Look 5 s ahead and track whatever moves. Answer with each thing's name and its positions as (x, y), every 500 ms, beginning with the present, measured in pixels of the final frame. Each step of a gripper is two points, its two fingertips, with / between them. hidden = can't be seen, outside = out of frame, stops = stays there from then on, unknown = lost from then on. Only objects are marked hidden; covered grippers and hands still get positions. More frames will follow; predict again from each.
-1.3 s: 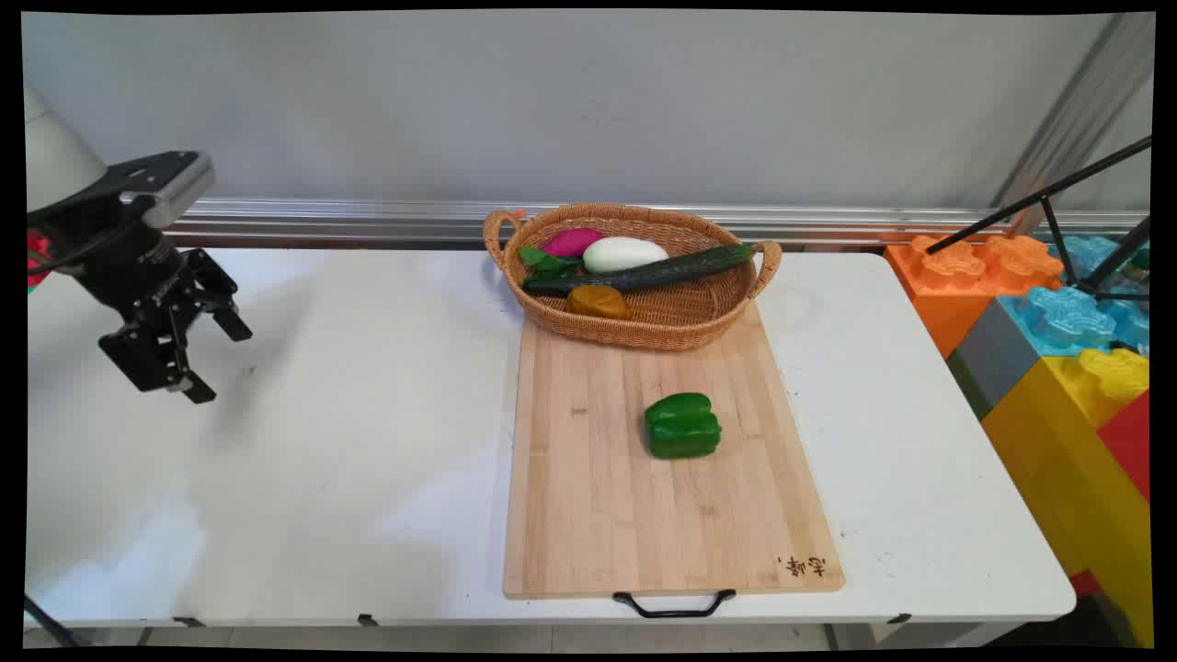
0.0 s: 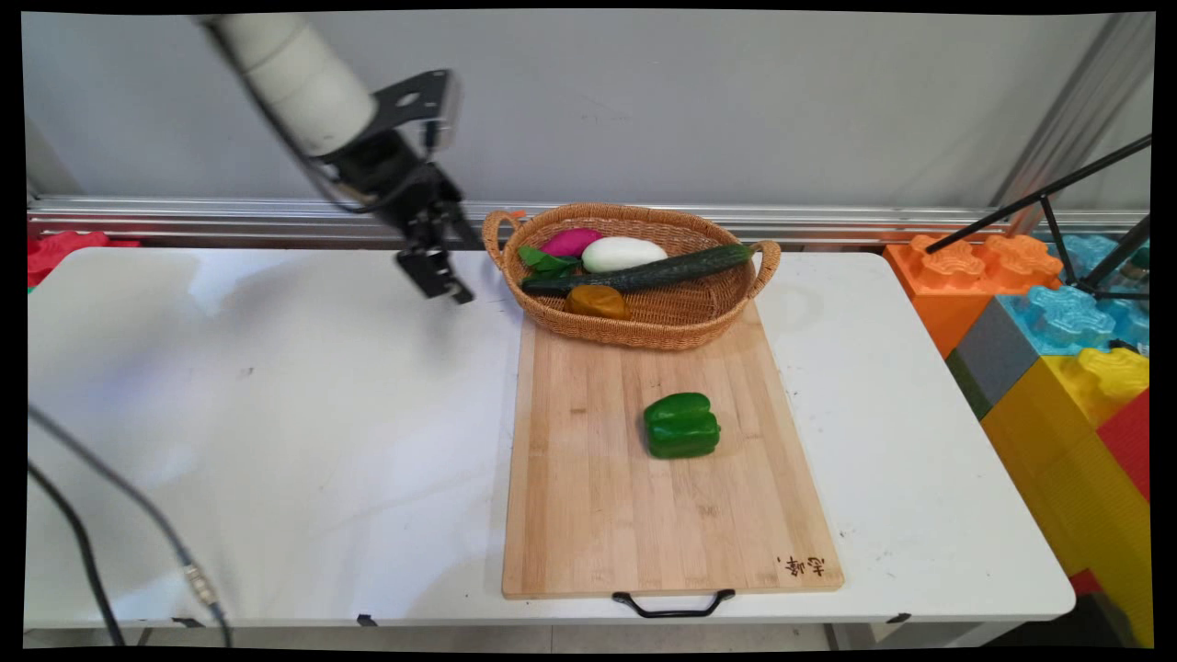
brown toy potato: (598, 303) (598, 303) (598, 303) (598, 303) (598, 303) (598, 303) (598, 302) (625, 269) (613, 272) (618, 305) (677, 389)
black robot gripper: (463, 298)/(476, 245) (509, 300)/(517, 246) (555, 302)/(558, 247) (594, 304)/(592, 249) (596, 309)/(596, 254) (592, 314)/(594, 269) (596, 313)/(596, 285) (623, 276)/(622, 252) (613, 280)/(611, 254) (622, 315)/(616, 285) (681, 403)/(673, 369)

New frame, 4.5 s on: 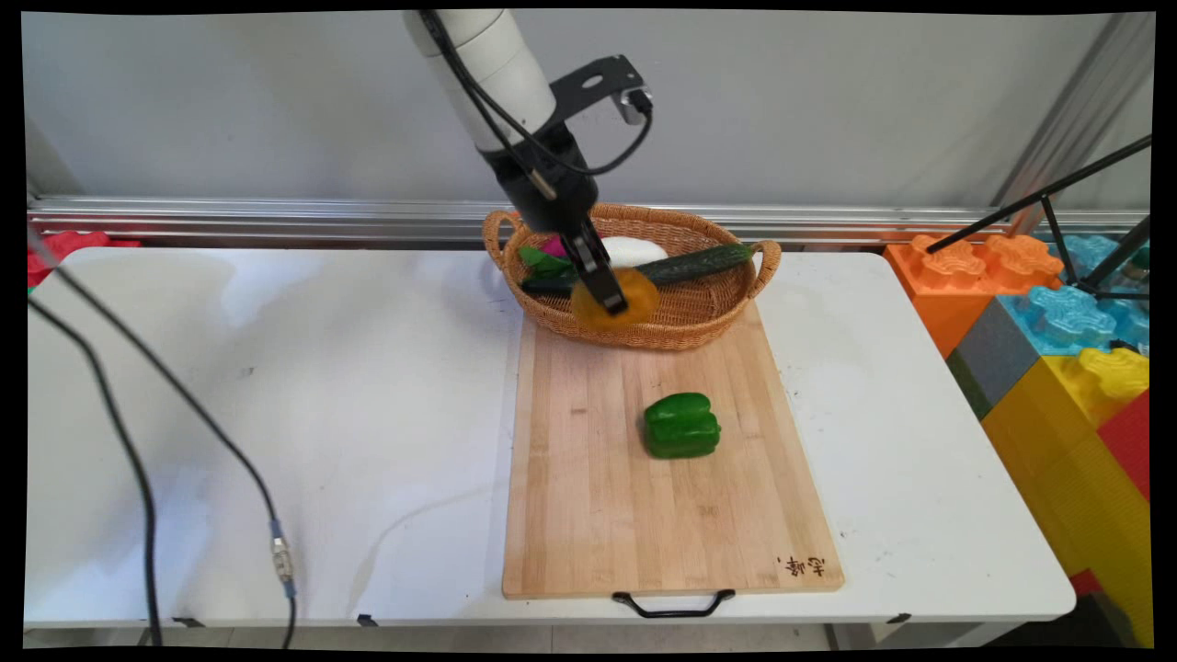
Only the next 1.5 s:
brown toy potato: (614, 300) (674, 384) (709, 453) (720, 488)
black robot gripper: (618, 309)/(612, 279) (677, 397)/(669, 364) (711, 467)/(702, 432) (720, 504)/(712, 469)

